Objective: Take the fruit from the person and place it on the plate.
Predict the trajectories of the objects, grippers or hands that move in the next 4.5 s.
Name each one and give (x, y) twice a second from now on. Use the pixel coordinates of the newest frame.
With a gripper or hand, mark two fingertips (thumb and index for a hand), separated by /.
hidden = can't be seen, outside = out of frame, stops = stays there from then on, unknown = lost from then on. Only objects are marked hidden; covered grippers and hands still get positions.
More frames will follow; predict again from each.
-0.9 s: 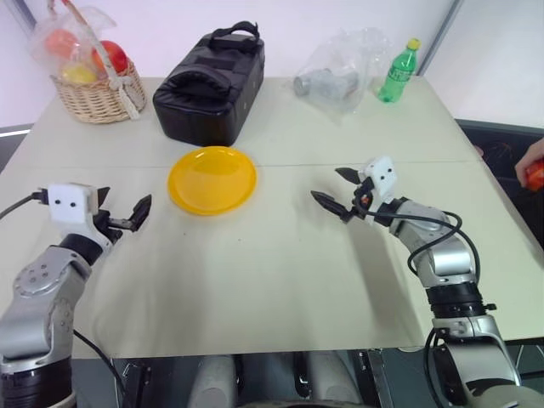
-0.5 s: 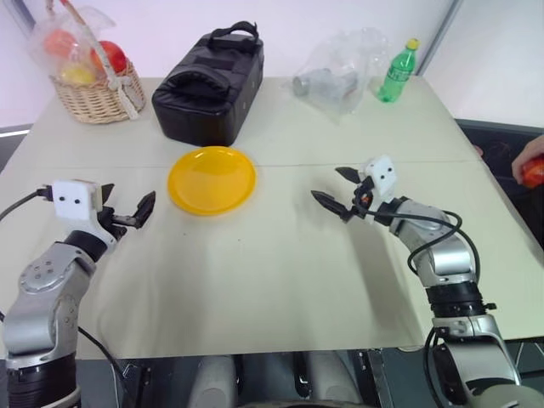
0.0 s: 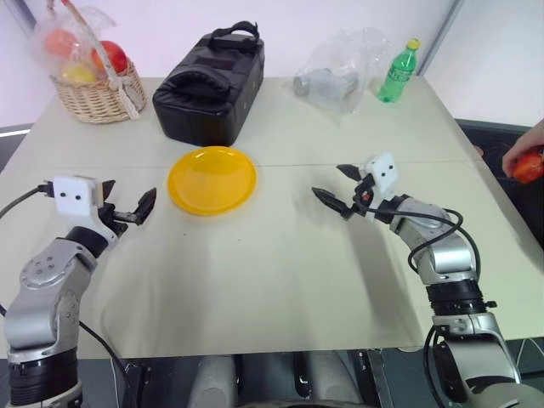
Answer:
red pomegranate: (530, 167) (522, 154) (298, 94) (287, 139) (293, 145) (302, 146) (309, 148) (265, 151) (232, 159) (223, 178)
left gripper: (116, 180)/(156, 188) (115, 178)/(156, 187) (116, 178)/(156, 186) (119, 173)/(159, 182) (156, 168)/(184, 196) (160, 170)/(189, 197) (163, 172)/(193, 197) (139, 192)/(172, 214) (122, 207)/(156, 225) (116, 203)/(153, 222)
right gripper: (312, 188)/(337, 166) (312, 187)/(337, 166) (313, 187)/(337, 166) (313, 186)/(337, 165) (316, 179)/(342, 159) (299, 165)/(328, 145) (286, 154)/(316, 133) (244, 159)/(271, 138) (213, 165)/(239, 145) (207, 176)/(231, 156)
person's hand: (509, 176)/(513, 173) (539, 144)/(495, 159) (302, 73)/(288, 88) (292, 120)/(263, 138) (298, 127)/(269, 145) (306, 129)/(273, 149) (314, 128)/(278, 153) (438, 160)/(416, 165) (521, 183)/(507, 174) (529, 185)/(516, 176)

